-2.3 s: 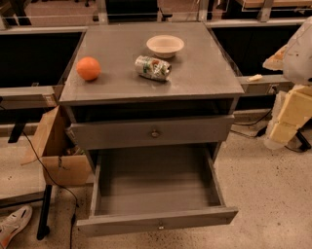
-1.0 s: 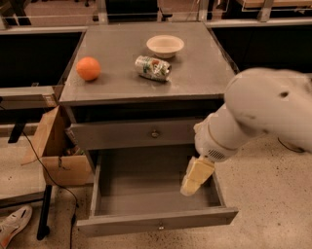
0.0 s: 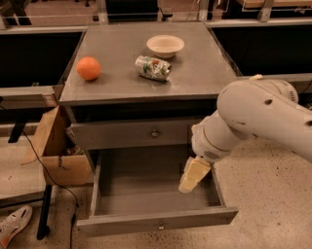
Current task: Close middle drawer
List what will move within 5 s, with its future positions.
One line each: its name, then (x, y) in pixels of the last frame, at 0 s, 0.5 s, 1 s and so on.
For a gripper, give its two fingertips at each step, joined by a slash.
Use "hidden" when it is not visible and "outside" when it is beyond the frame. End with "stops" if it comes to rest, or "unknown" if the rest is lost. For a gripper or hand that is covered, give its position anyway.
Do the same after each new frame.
robot gripper: (183, 190)/(193, 128) (192, 213)/(195, 156) (194, 227)/(194, 174) (192, 232)/(191, 183) (191, 229)/(190, 180) (189, 224)/(189, 181) (189, 223)/(187, 187) (189, 222)/(187, 196) (189, 221)/(188, 199) stops

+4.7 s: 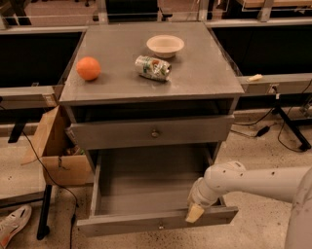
robot gripper: (189, 221)/(188, 200) (189, 221)/(189, 201) (189, 221)/(189, 201) (189, 220)/(190, 197) (190, 219)/(194, 185) (191, 218)/(198, 173) (192, 217)/(200, 168) (192, 217)/(203, 168) (193, 216)/(205, 167) (193, 214)/(206, 166) (193, 212)/(206, 165)

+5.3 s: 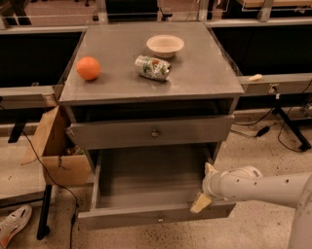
grey wooden drawer with knob: (156, 186) (156, 185) (156, 182) (155, 178) (155, 175) (154, 174) (154, 173) (154, 171) (154, 169) (153, 168) (153, 166)
robot gripper: (193, 211)/(206, 164) (191, 209)/(205, 161) (189, 205)/(199, 166) (187, 198)/(192, 176) (186, 193)/(189, 178) (183, 190)/(190, 166) (179, 189)/(195, 150) (176, 184)/(186, 155) (175, 182)/(182, 158) (175, 180)/(180, 162) (174, 178)/(178, 165)

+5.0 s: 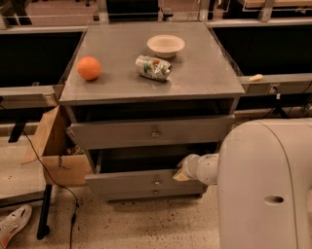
robot gripper: (174, 178)/(178, 165) (171, 178)/(177, 160) (164, 178)/(177, 145) (162, 178)/(172, 149) (160, 178)/(166, 153) (159, 178)/(164, 157) (159, 178)/(163, 158) (160, 178)/(163, 159) (163, 178)/(167, 160) (164, 176)/(169, 160) (172, 183)/(178, 161)

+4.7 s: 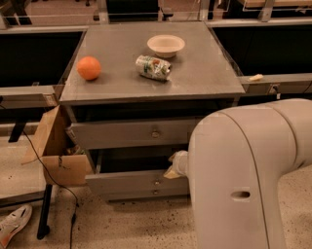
robot gripper: (165, 176)/(169, 160) (176, 187)/(182, 162) (188, 197)/(195, 164) (196, 203)/(202, 172) (196, 198)/(197, 191) (193, 189)/(195, 184) (192, 184)/(194, 181) (192, 183)/(194, 180) (192, 182)/(194, 178) (190, 180)/(192, 177) (189, 178)/(191, 175)

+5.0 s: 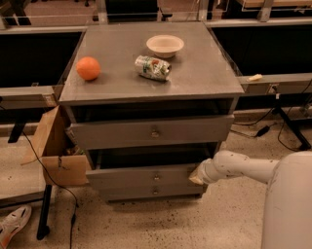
robot gripper: (189, 178)/(191, 175) (189, 178)/(191, 175) (190, 178)/(191, 175) (189, 178)/(190, 175) (189, 178)/(190, 175) (187, 178)/(188, 175) (184, 178)/(185, 176) stops

